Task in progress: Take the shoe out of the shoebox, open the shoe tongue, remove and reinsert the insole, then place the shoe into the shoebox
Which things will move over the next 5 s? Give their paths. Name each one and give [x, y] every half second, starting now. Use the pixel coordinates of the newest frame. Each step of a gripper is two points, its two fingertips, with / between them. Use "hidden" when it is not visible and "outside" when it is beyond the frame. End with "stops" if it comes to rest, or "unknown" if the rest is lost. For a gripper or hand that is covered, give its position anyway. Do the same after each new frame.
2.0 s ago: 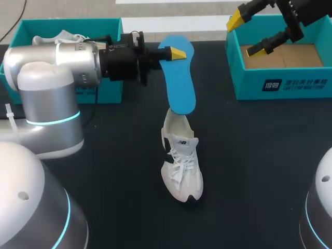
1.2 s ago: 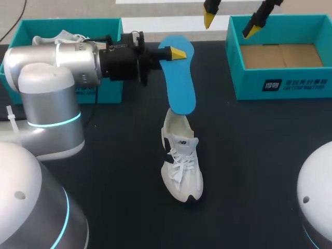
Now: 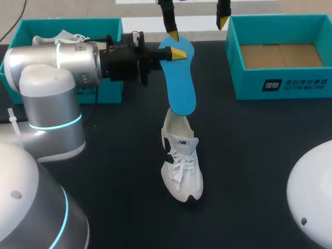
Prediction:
robot's right gripper: [178, 42]/[216, 32] [163, 37]/[201, 28] [162, 38]/[200, 29] [162, 38]/[200, 29] [162, 38]/[200, 29] [160, 35]/[198, 28] [176, 31]/[214, 26] [190, 38]/[226, 41] [189, 30]/[223, 38] [200, 38]/[227, 47] [202, 43]/[221, 56]

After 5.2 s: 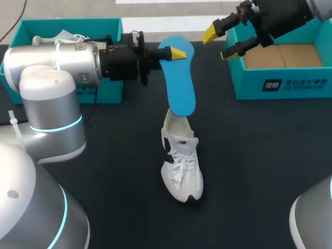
blue and black insole: [178, 74] [178, 74] [178, 75] [178, 75] [178, 75] [178, 75] [175, 68] [172, 54] [169, 42] [168, 35] [166, 38]
robot's left gripper: [185, 60]/[185, 58] [185, 60]/[185, 58] [185, 60]/[185, 58] [185, 60]/[185, 58] [185, 60]/[185, 58] [185, 60]/[185, 58] [183, 56]/[183, 55] [178, 45]/[178, 45] [178, 42]/[178, 42] [178, 43]/[178, 45] [176, 46]/[176, 48]
robot's right gripper: [204, 44]/[220, 58] [211, 52]/[220, 67] [224, 59]/[228, 76] [227, 59]/[228, 81] [228, 52]/[228, 76] stops

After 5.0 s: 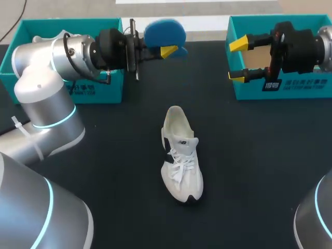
blue and black insole: [166, 38] [168, 46] [172, 52] [183, 51] [192, 48] [197, 47] [197, 50] [194, 54] [193, 55] [194, 53] [195, 48]
robot's left gripper: [176, 46]/[176, 48] [175, 49]/[175, 52] [179, 55]/[179, 57] [191, 55]/[191, 56] [200, 52]/[200, 53] [207, 51]/[207, 52] [201, 53]/[201, 54] [202, 56]/[202, 57] [202, 51]/[202, 59] [180, 33]/[178, 62] [163, 45]/[158, 76]
robot's right gripper: [229, 52]/[228, 77] [229, 52]/[228, 77] [226, 54]/[226, 77] [206, 51]/[208, 73] [204, 51]/[207, 73] [191, 60]/[193, 79] [193, 63]/[194, 76] [193, 66]/[193, 72] [191, 68]/[191, 69] [192, 67]/[192, 67] [192, 65]/[193, 65]

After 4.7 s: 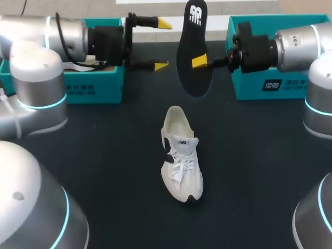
blue and black insole: [195, 51] [195, 46] [199, 46] [199, 46] [199, 46] [199, 48] [193, 57] [193, 59] [190, 69] [186, 73] [186, 73]
robot's left gripper: [171, 31]/[168, 63] [161, 61]/[154, 92] [159, 74]/[152, 103] [169, 51]/[162, 82] [168, 53]/[161, 84] [161, 66]/[153, 96] [158, 93]/[148, 119] [159, 111]/[151, 136] [159, 116]/[153, 141] [160, 115]/[155, 140] [161, 114]/[155, 139]
robot's right gripper: [192, 67]/[192, 67] [193, 66]/[193, 66] [197, 67]/[197, 67] [197, 67]/[197, 67] [197, 67]/[197, 67] [197, 69]/[197, 69] [192, 80]/[192, 79] [192, 80]/[192, 79] [188, 92]/[188, 92] [185, 93]/[185, 93] [185, 93]/[185, 93]

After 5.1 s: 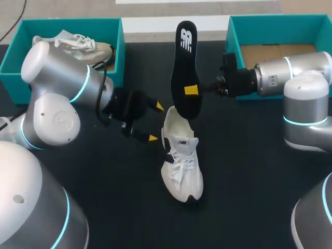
blue and black insole: [186, 73] [186, 72] [184, 73] [179, 76] [174, 79] [174, 80] [173, 82] [174, 83] [173, 85] [173, 89] [173, 99]
robot's right gripper: [185, 93]/[185, 93] [185, 93]/[185, 93] [182, 93]/[182, 93] [178, 98]/[178, 97] [173, 99]/[173, 99] [173, 100]/[173, 100] [172, 103]/[172, 102] [173, 103]/[173, 103] [173, 105]/[173, 105] [172, 110]/[172, 109] [171, 119]/[171, 119]

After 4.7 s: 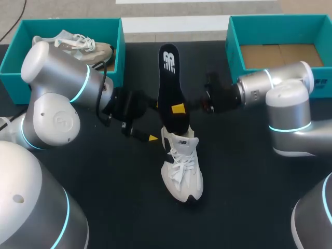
blue and black insole: [173, 92] [173, 103] [173, 110] [175, 110] [177, 110] [177, 110] [177, 110] [177, 111] [176, 119] [176, 124] [177, 124]
robot's right gripper: [172, 112]/[172, 111] [172, 123]/[172, 123] [172, 134]/[172, 134] [173, 132]/[173, 132] [172, 133]/[172, 132] [173, 128]/[173, 126] [175, 122]/[176, 120] [175, 121]/[175, 121] [175, 131]/[175, 131] [174, 138]/[174, 137] [174, 137]/[174, 136]

